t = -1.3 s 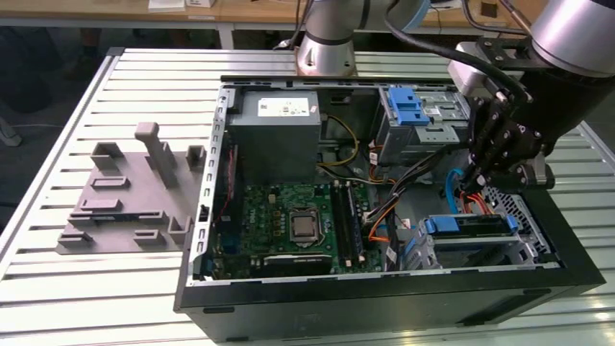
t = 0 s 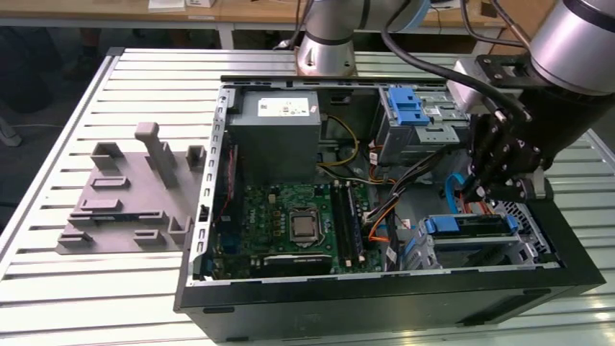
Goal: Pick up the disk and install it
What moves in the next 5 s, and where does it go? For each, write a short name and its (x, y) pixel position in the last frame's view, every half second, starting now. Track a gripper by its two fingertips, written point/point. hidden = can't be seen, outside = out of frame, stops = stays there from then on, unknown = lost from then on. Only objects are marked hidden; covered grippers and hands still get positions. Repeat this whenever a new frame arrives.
gripper: (472, 192)/(474, 196) (475, 198)/(476, 202) (477, 204)/(479, 208) (478, 206)/(480, 210) (478, 208)/(480, 212) (478, 209)/(480, 214) stops

